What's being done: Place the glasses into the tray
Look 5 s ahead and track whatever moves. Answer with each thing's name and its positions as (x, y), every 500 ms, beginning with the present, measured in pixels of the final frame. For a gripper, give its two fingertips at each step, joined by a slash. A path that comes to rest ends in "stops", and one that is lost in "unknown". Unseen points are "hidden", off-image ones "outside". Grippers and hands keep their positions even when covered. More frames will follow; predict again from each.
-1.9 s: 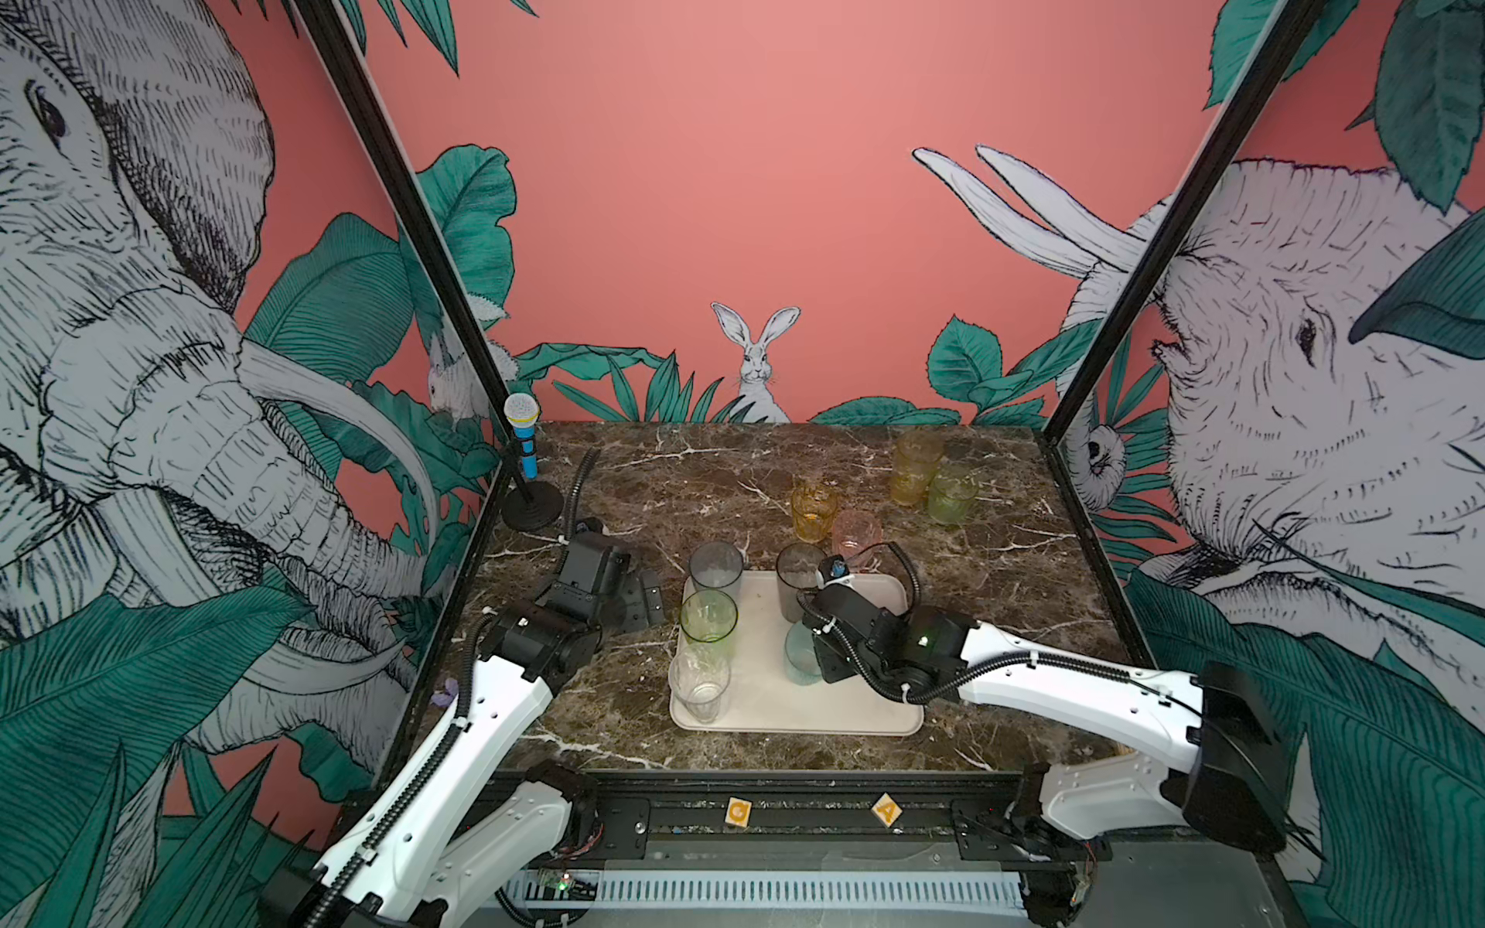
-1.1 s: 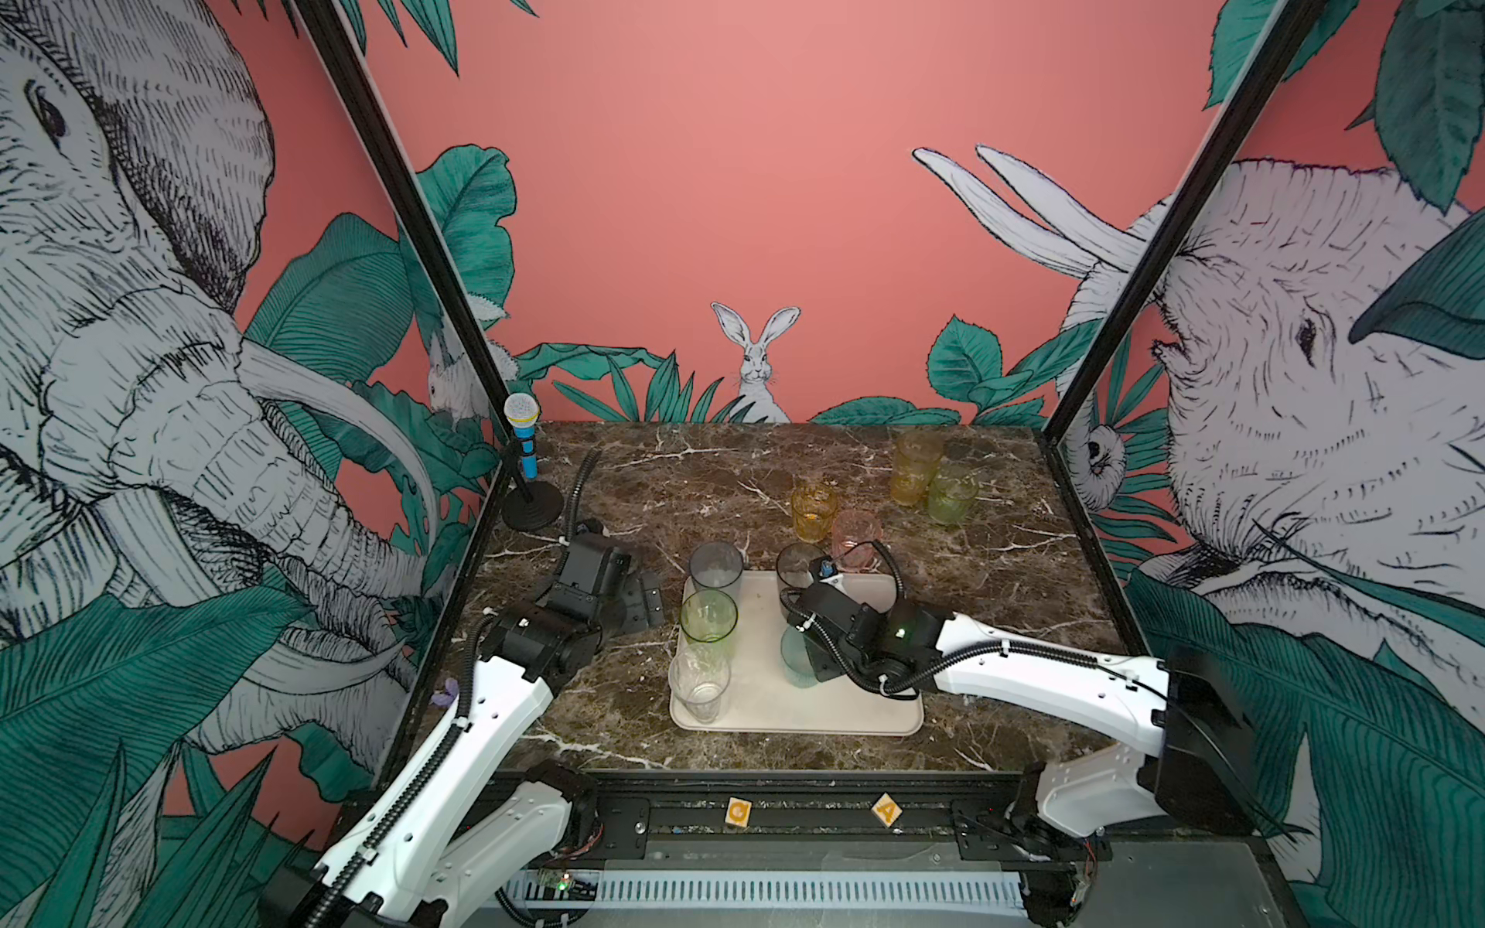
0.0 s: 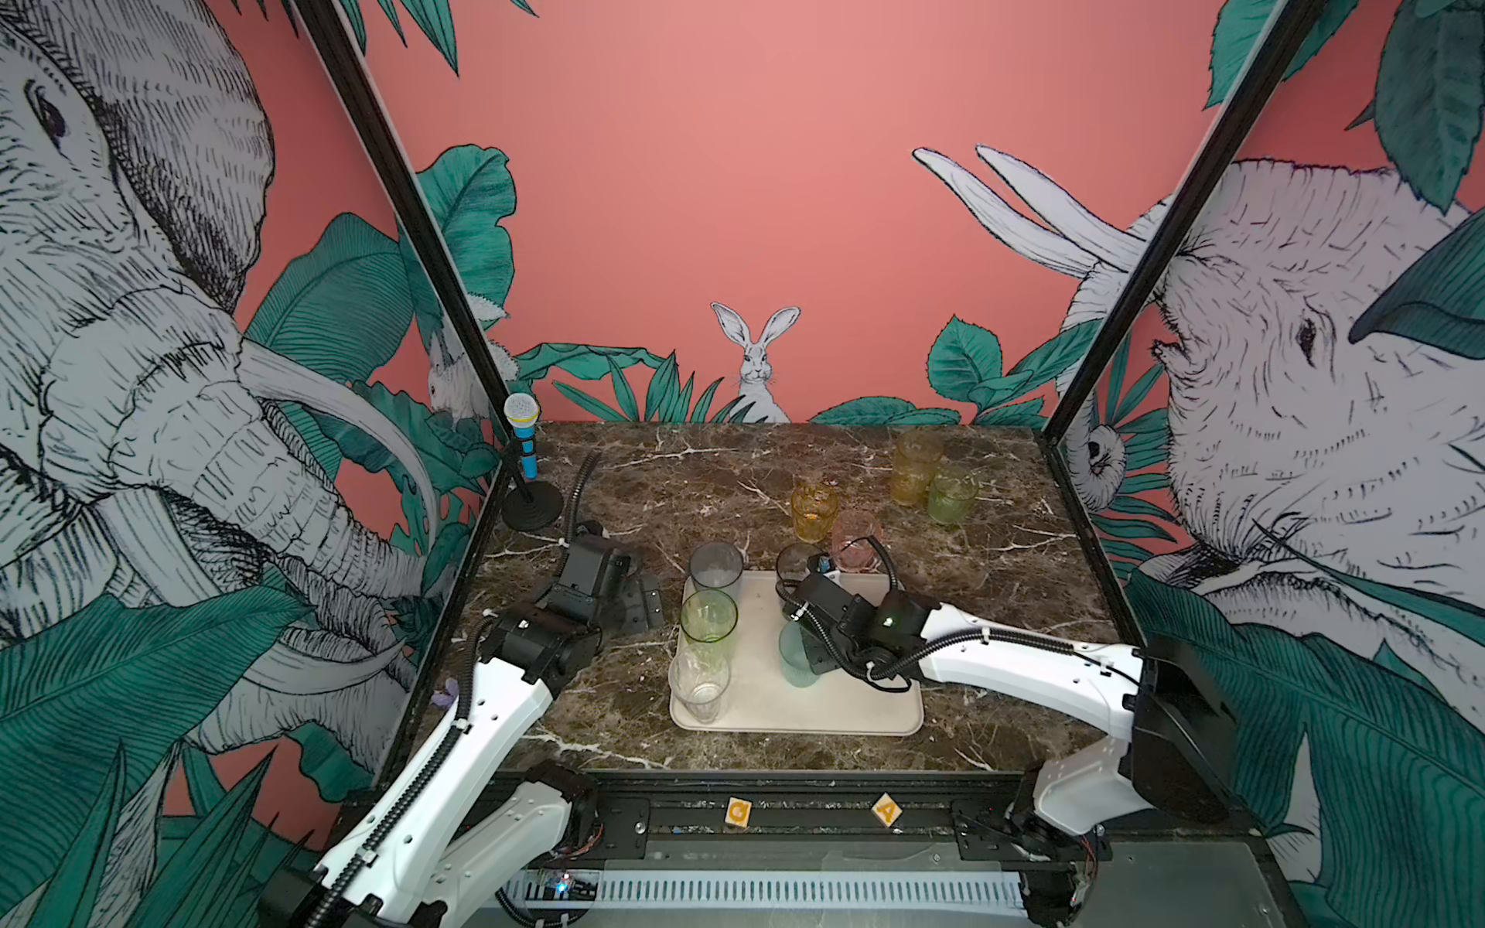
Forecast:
robot's right gripper: (818, 636)/(820, 636) (813, 635)/(819, 633) (806, 633)/(822, 630) (804, 618)/(827, 613) (825, 584)/(852, 579) (865, 520)/(899, 517) (893, 465)/(927, 465) (916, 440)/(945, 446) (927, 425)/(956, 432) (926, 435)/(952, 443) (932, 441)/(951, 447)

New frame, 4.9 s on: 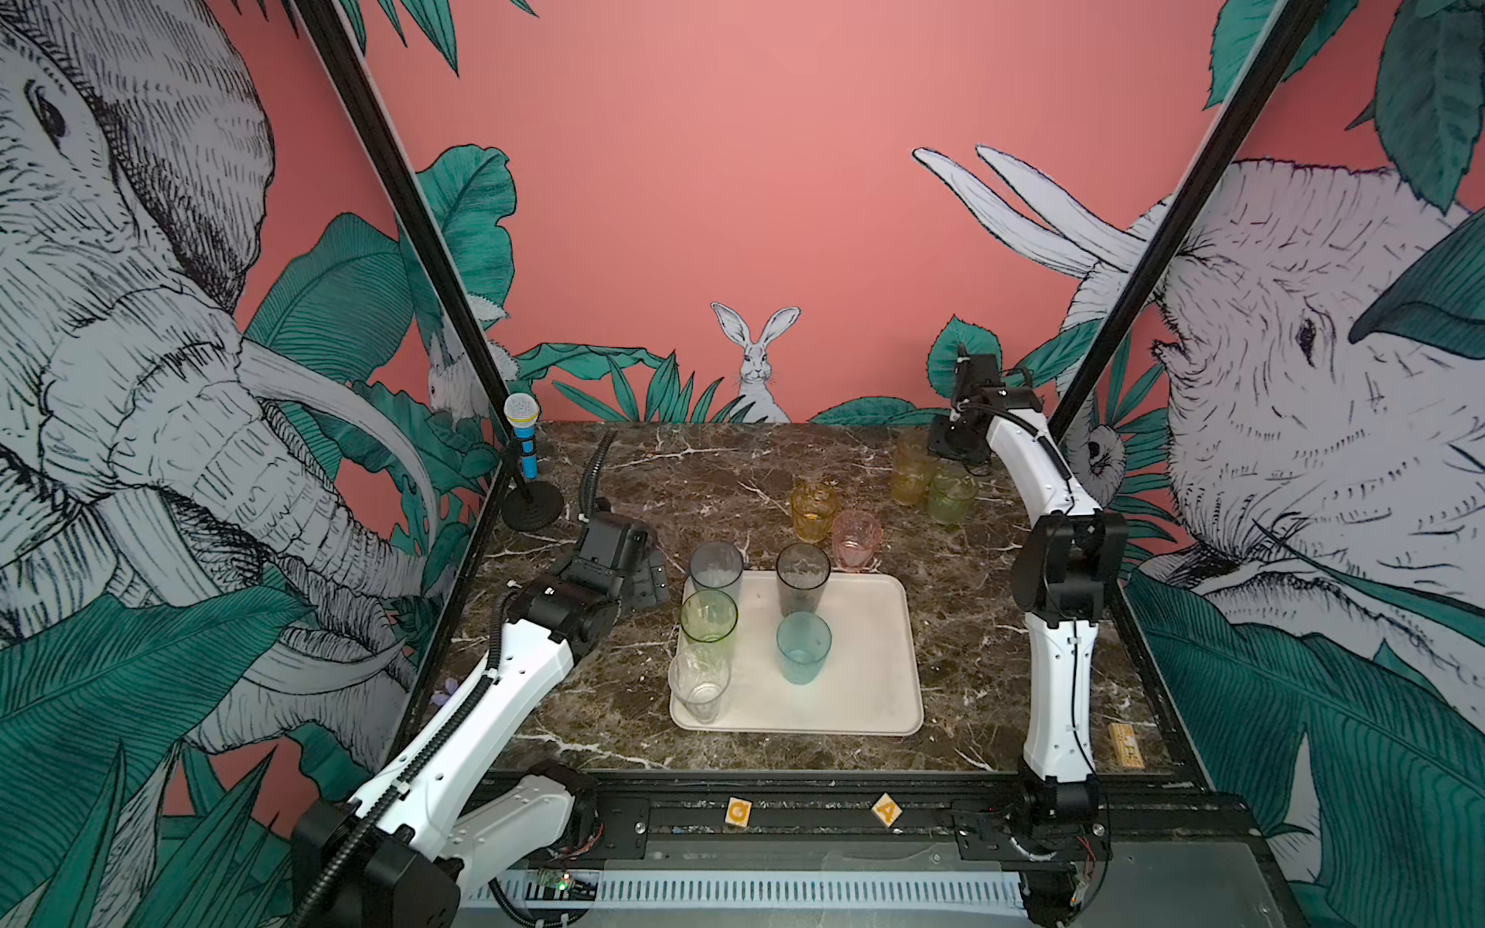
tall yellow glass: (912, 469) (913, 469) (914, 469) (919, 468) (930, 467) (944, 478) (951, 547) (959, 630) (938, 677) (912, 692) (878, 697)
robot's left gripper: (594, 581)/(653, 569) (594, 577)/(653, 565) (595, 577)/(653, 564) (593, 575)/(652, 561) (593, 578)/(652, 563) (591, 591)/(650, 576) (589, 607)/(647, 592) stops
robot's right gripper: (931, 441)/(952, 448) (932, 444)/(943, 447) (936, 446)/(939, 447) (948, 440)/(951, 441) (967, 431)/(970, 431) (980, 464)/(983, 464) (984, 532)/(987, 532) (989, 620)/(992, 620) (964, 667)/(967, 667) (933, 676)/(936, 676) (891, 685)/(894, 685)

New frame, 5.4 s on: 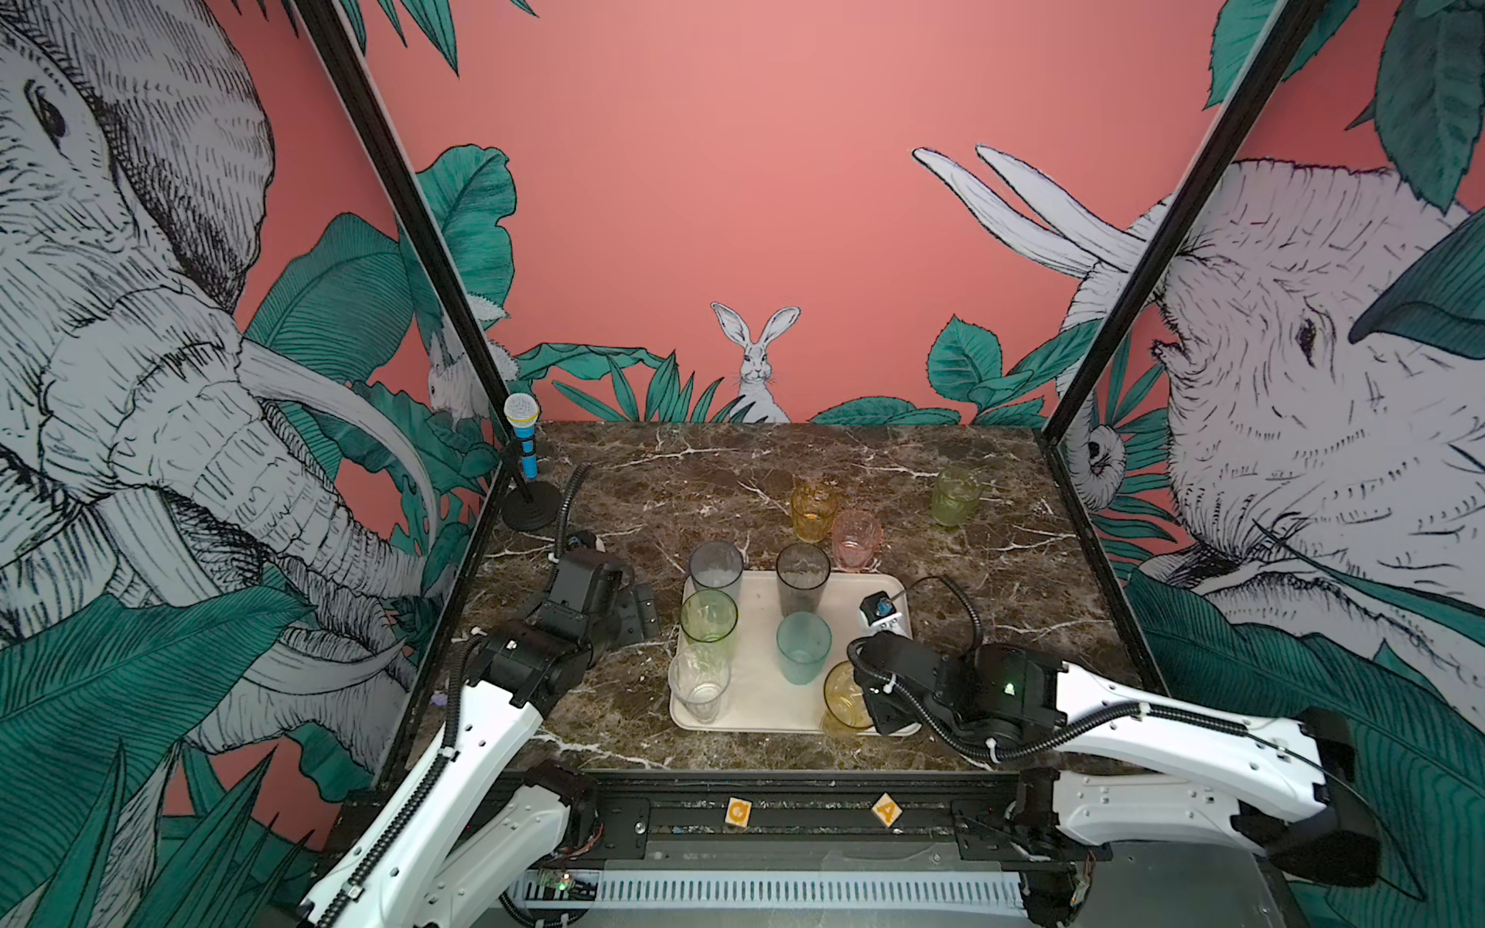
tall yellow glass: (851, 701) (831, 696) (824, 695) (817, 694) (812, 693) stops
robot's right gripper: (865, 685)/(868, 684) (847, 680)/(850, 680) (836, 680)/(839, 679) (832, 680)/(835, 679) (828, 678)/(830, 677) (823, 676)/(826, 675) (817, 677)/(829, 672) (813, 677)/(833, 669) (809, 673)/(834, 663) (824, 653)/(851, 644) (850, 608)/(879, 600)

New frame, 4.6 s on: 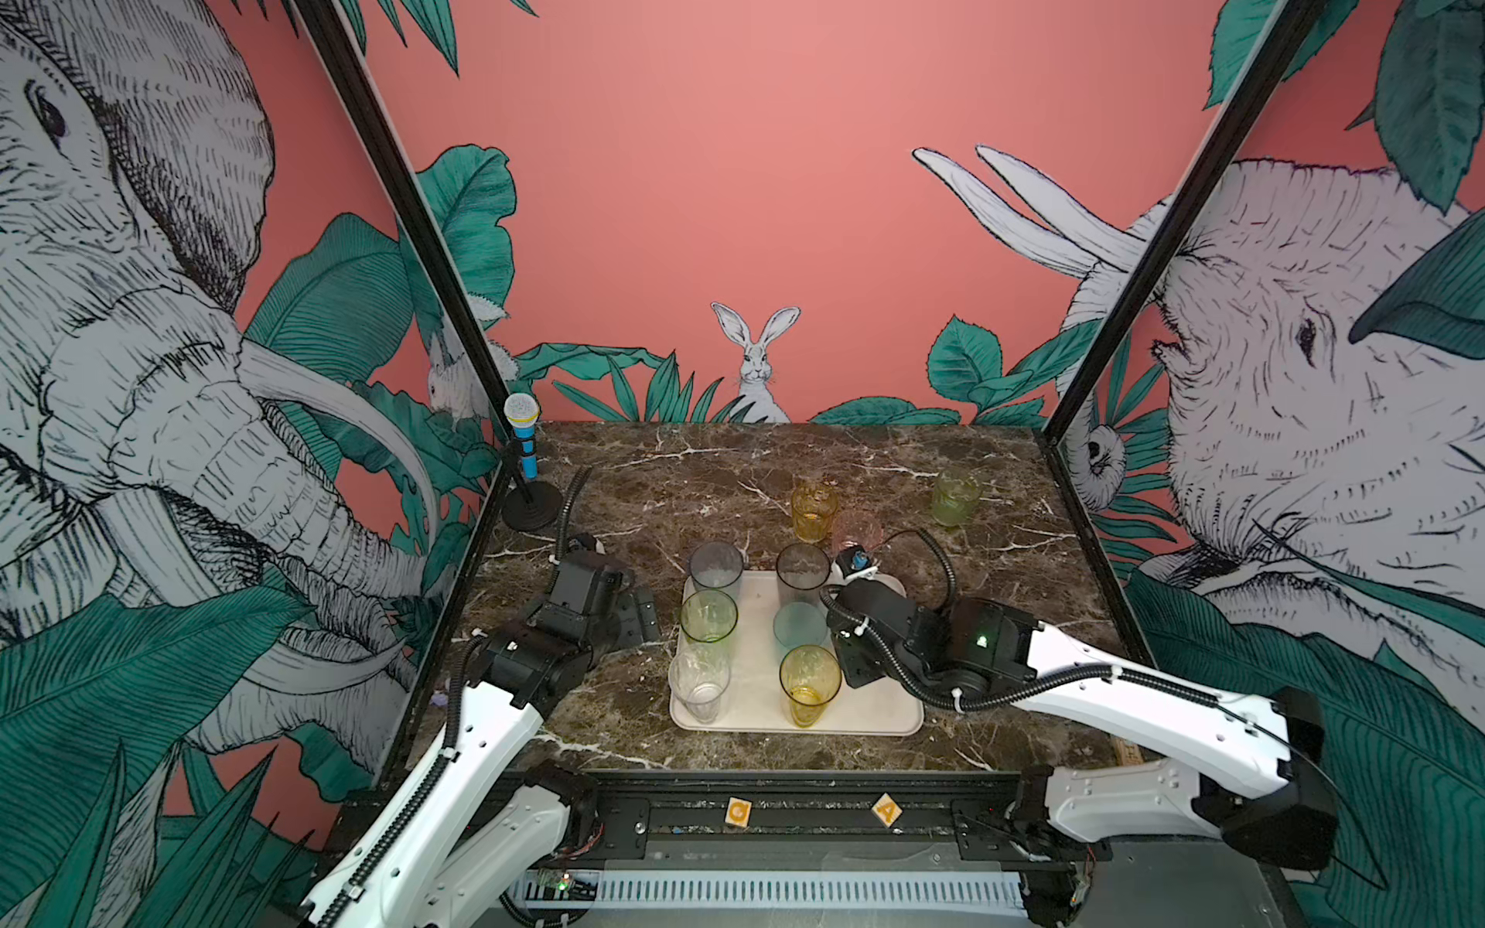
robot's left gripper: (591, 618)/(650, 604) (591, 608)/(651, 594) (593, 600)/(654, 589) (592, 576)/(653, 569) (597, 568)/(657, 562) stops
robot's right gripper: (829, 642)/(857, 634) (858, 591)/(888, 584) (870, 533)/(902, 529) (846, 481)/(875, 479) (835, 471)/(861, 471) (824, 478)/(849, 478) (820, 487)/(844, 487) (821, 495)/(841, 495) (826, 496)/(836, 496) (831, 494)/(832, 494) (834, 486)/(834, 486)

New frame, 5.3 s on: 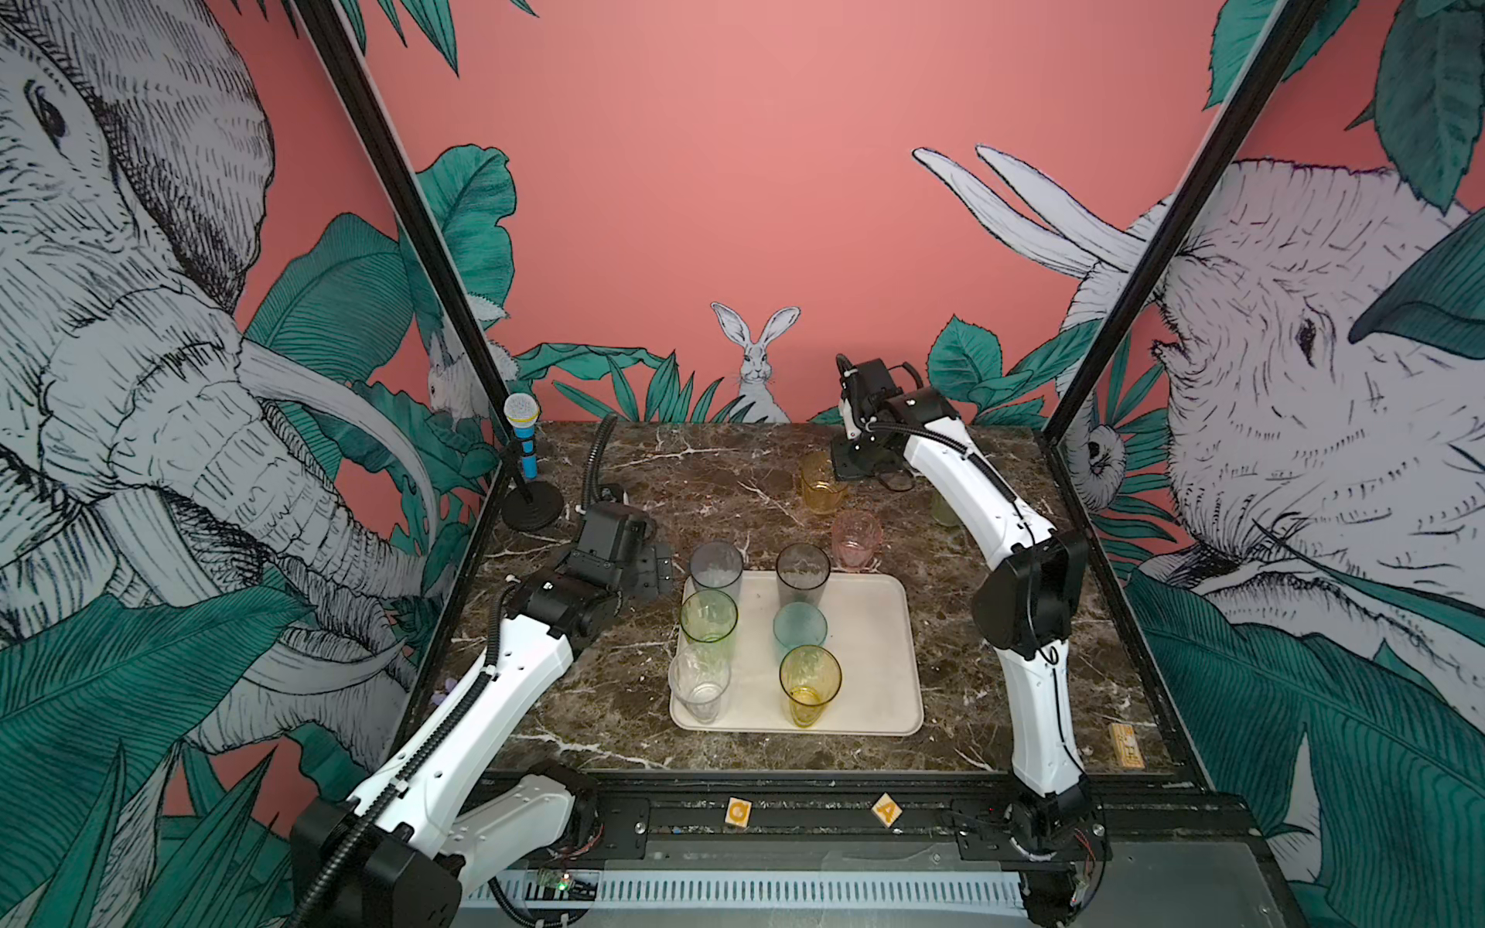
short amber glass: (821, 483) (849, 474) (875, 522) (878, 563) (875, 578) stops
robot's right gripper: (844, 466)/(844, 466) (875, 462)/(875, 462) (902, 516)/(902, 516) (903, 562)/(903, 562) (895, 571)/(896, 571) (889, 572)/(889, 572) (887, 575)/(887, 575) (884, 574)/(887, 574) (878, 575)/(892, 576) (882, 554)/(900, 555) (888, 532)/(908, 531)

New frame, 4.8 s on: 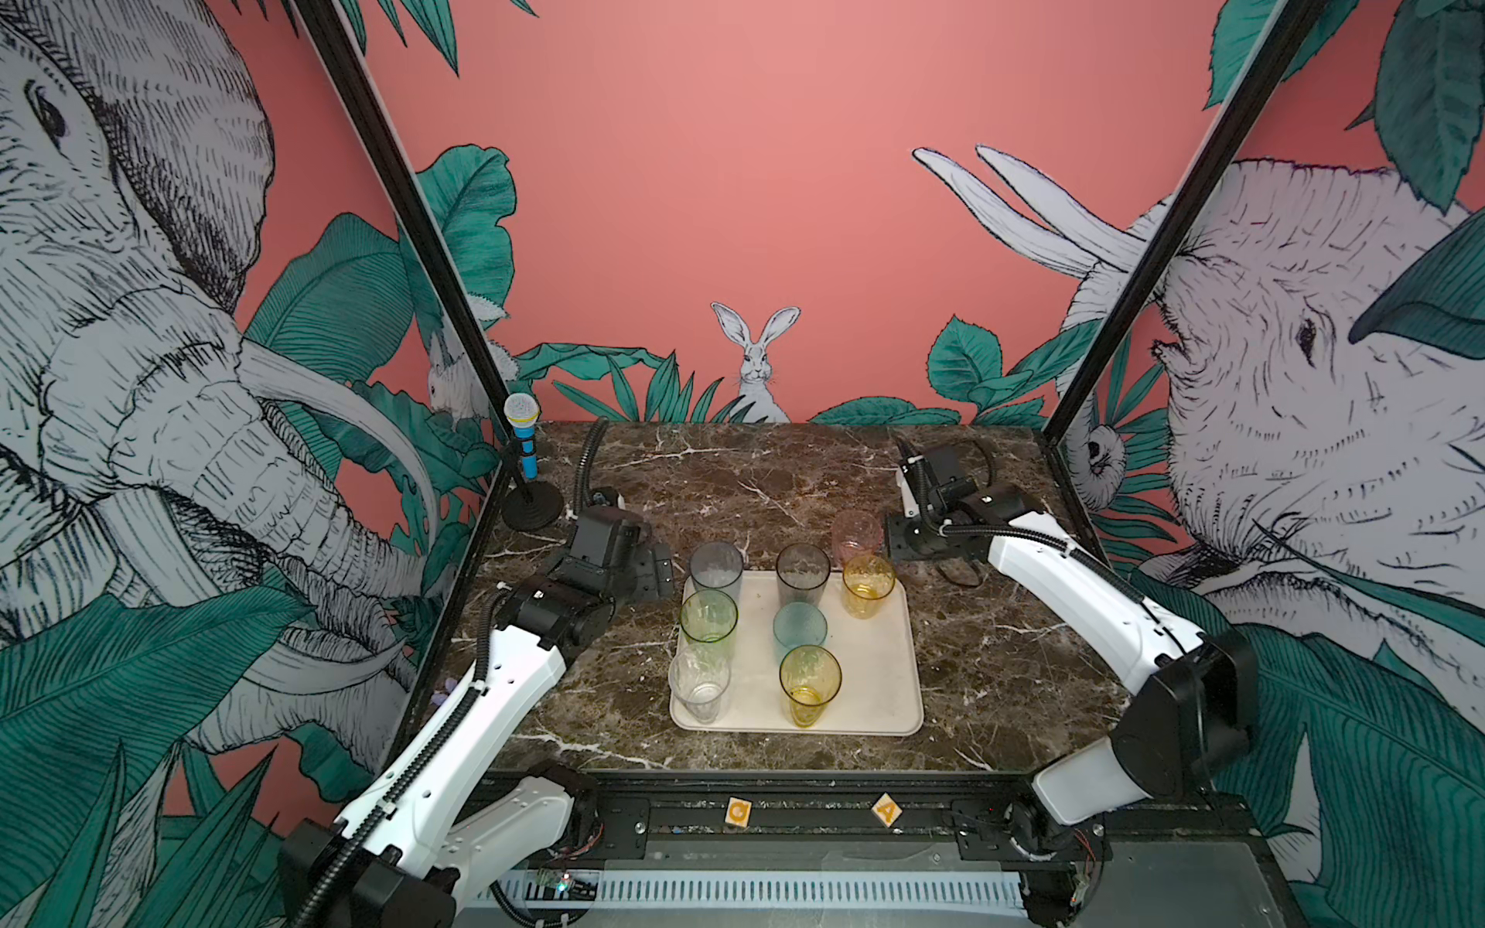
pink glass: (854, 541) (854, 541) (854, 541) (854, 541) (854, 541) (854, 541) (854, 541) (853, 540) (853, 535) (866, 525) (889, 531)
robot's right gripper: (884, 540)/(903, 541) (886, 512)/(907, 512) (878, 511)/(899, 511) (873, 517)/(894, 517) (869, 522)/(889, 523) (867, 527)/(885, 527) (869, 530)/(879, 531) (871, 531)/(873, 531) (873, 523)/(874, 523) (886, 512)/(887, 512) (915, 506)/(916, 506)

